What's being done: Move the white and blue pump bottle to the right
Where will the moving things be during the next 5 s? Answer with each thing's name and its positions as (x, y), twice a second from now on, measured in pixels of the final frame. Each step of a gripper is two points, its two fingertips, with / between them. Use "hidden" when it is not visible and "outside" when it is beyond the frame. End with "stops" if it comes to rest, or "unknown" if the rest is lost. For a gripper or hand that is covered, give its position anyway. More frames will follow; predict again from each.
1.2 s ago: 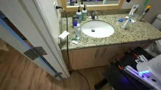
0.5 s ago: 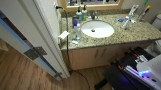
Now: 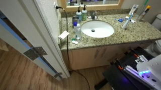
black robot gripper: outside outside outside outside (78, 2)/(86, 6) (77, 5)/(85, 8) (76, 8)/(84, 10) (77, 9)/(85, 12) (78, 11)/(84, 12) (78, 11)/(83, 12) (79, 11)/(82, 11)

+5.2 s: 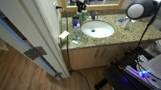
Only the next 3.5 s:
white and blue pump bottle: (79, 15) (84, 8) hidden (103, 0) (110, 2) (107, 7) (104, 11) (104, 12)
black robot gripper: (79, 11)/(81, 11) (83, 3)/(85, 3) outside outside outside (108, 2)/(110, 3) (104, 6)/(107, 6) (102, 4)/(108, 6)

